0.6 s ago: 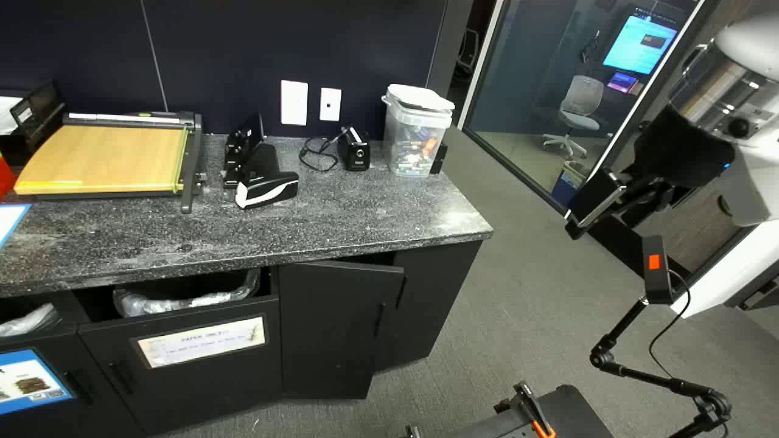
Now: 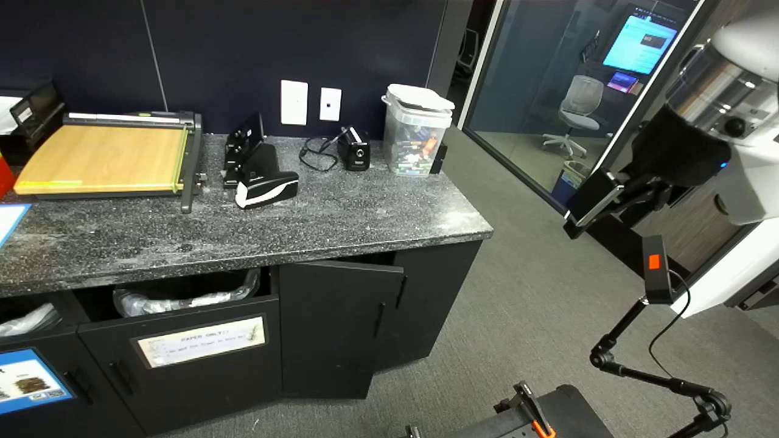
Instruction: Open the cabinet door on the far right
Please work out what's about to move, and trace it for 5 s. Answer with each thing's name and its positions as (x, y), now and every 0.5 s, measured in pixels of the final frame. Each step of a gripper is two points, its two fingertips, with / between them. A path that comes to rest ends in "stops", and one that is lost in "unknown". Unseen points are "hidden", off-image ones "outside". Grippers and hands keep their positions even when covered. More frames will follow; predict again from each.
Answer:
robot gripper: (572, 236)/(566, 219) (521, 253)/(516, 237) (471, 270)/(466, 256) (435, 288)/(431, 275) (430, 306)/(427, 293) (422, 307)/(420, 296) (410, 299)/(409, 288) (402, 296)/(402, 285) (399, 297)/(400, 287) (401, 300)/(404, 294) (429, 319)/(428, 308)

